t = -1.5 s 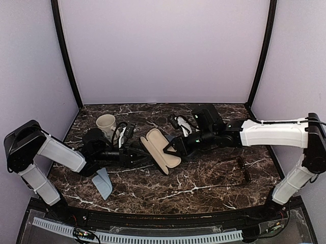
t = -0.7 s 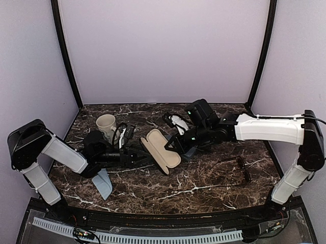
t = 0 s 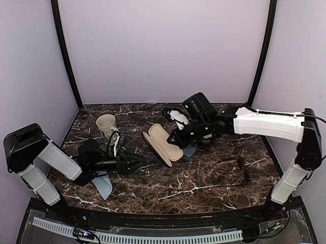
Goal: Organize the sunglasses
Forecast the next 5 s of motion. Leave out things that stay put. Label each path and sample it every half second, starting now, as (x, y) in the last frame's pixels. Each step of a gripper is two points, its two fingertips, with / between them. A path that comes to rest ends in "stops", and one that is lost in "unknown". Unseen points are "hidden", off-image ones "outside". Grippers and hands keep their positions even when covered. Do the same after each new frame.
black glasses case with beige lining: (162, 145) (160, 149) (157, 154) (155, 157) stops
light blue cleaning cloth: (103, 184) (103, 184) (103, 184) (103, 184) (103, 184) (103, 184) (103, 184) (108, 185) (137, 189) (142, 189) (143, 188)
robot's left gripper: (144, 158)/(146, 162) (117, 137)/(128, 138) (109, 142)/(124, 143) (110, 141)/(125, 143) (113, 144)/(128, 147) (105, 156)/(119, 157) (94, 173)/(107, 173) (110, 172)/(111, 172) (148, 181)/(150, 183) (148, 179)/(157, 188) (140, 176)/(146, 180)
robot's right gripper: (168, 141)/(169, 140) (163, 147)/(164, 145) (156, 153)/(156, 150) (155, 154)/(156, 145) (162, 152)/(168, 139) (183, 152)/(193, 143) (178, 153)/(187, 144) (176, 155)/(184, 146) (184, 147)/(194, 141) (183, 157)/(192, 151) (174, 161)/(182, 156)

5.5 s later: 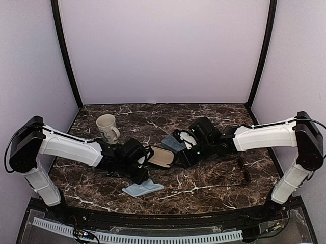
light blue cleaning cloth: (143, 188) (143, 188) (144, 186) (146, 182) (169, 185) (169, 187) (164, 186) (163, 187) (163, 187) (163, 187) (164, 182)
robot's left gripper: (142, 175)/(147, 178) (144, 178)/(146, 178) (142, 163)/(143, 164) (140, 154)/(141, 154) (172, 169)/(173, 170) (157, 171)/(158, 171) (154, 170)/(155, 170) (151, 176)/(152, 176) (151, 177)/(151, 177) (150, 178)/(151, 179) (149, 176)/(149, 176)
robot's right gripper: (173, 164)/(181, 159) (173, 164)/(181, 159) (174, 164)/(182, 160) (176, 162)/(184, 157) (184, 157)/(193, 154) (186, 158)/(195, 155) (178, 170)/(185, 167) (169, 181)/(175, 178) (166, 182)/(170, 180) (168, 181)/(168, 181) (169, 176)/(169, 176)

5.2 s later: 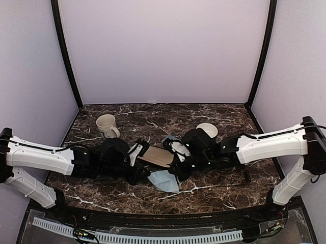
light blue cleaning cloth: (164, 181) (161, 184) (160, 194) (161, 190) (160, 189) (160, 192) (161, 194) stops
robot's left gripper: (149, 174)/(150, 174) (147, 177)/(147, 177) (143, 185)/(143, 185) (146, 178)/(146, 178) (145, 175)/(145, 175) (146, 183)/(146, 184) (146, 191)/(147, 191) (146, 194)/(147, 194) (145, 195)/(147, 196) (144, 196)/(148, 200) (142, 199)/(146, 204)
robot's right gripper: (169, 172)/(169, 171) (171, 176)/(171, 176) (176, 181)/(177, 181) (177, 174)/(177, 173) (174, 172)/(174, 172) (174, 179)/(174, 179) (174, 187)/(174, 186) (174, 187)/(174, 187) (174, 189)/(174, 189) (173, 195)/(175, 194) (174, 201)/(176, 198)

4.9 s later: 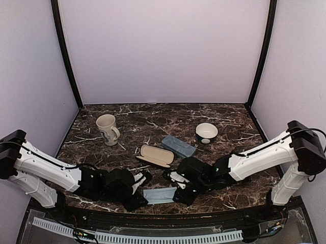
robot's left gripper: (143, 198)/(147, 203) (144, 193)/(149, 198) (161, 189)/(166, 194) (166, 194)/(170, 200) (166, 196)/(171, 202) (164, 199)/(169, 204) (163, 203)/(167, 208) (163, 205)/(167, 211) (159, 193)/(164, 199) (140, 176)/(146, 180) (138, 175)/(144, 178)
robot's right gripper: (174, 200)/(176, 197) (173, 197)/(176, 193) (178, 189)/(182, 186) (180, 189)/(184, 186) (180, 189)/(184, 187) (180, 189)/(184, 187) (180, 191)/(184, 189) (180, 191)/(183, 189) (178, 191)/(183, 188) (176, 188)/(182, 185) (175, 190)/(179, 188)

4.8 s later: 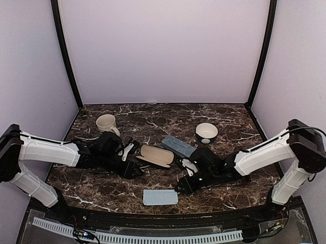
robot's left gripper: (136, 171)/(142, 174) (137, 183)/(143, 185) (130, 164)/(137, 165) (131, 150)/(139, 148) (140, 157)/(145, 156) (141, 161)/(146, 160) (143, 164)/(148, 163) (146, 159)/(151, 158) (140, 155)/(146, 156) (135, 179)/(142, 181) (140, 186)/(146, 189)
robot's right gripper: (175, 189)/(180, 187) (174, 191)/(178, 189) (175, 180)/(181, 178) (162, 160)/(172, 160) (162, 165)/(170, 166) (162, 166)/(170, 166) (164, 162)/(173, 162) (164, 162)/(173, 162) (173, 171)/(181, 169) (173, 187)/(179, 185) (173, 190)/(177, 188)

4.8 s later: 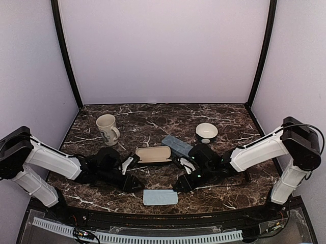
light blue cleaning cloth: (160, 197) (160, 197) (160, 197) (159, 194) (158, 190) (157, 172) (156, 166) (155, 160) (155, 157) stops
robot's left gripper: (138, 185)/(144, 188) (142, 188)/(146, 191) (144, 190)/(146, 191) (145, 191)/(146, 191) (145, 183)/(146, 183) (143, 168)/(143, 168) (141, 156)/(141, 156) (141, 153)/(142, 153) (141, 151)/(141, 151) (142, 152)/(142, 152) (141, 155)/(141, 155)
robot's right gripper: (174, 190)/(178, 188) (173, 191)/(176, 190) (174, 191)/(176, 190) (174, 190)/(174, 190) (173, 186)/(173, 185) (170, 166)/(170, 166) (168, 156)/(168, 156) (168, 153)/(168, 153) (166, 149)/(166, 149) (166, 150)/(166, 150) (166, 152)/(166, 152)

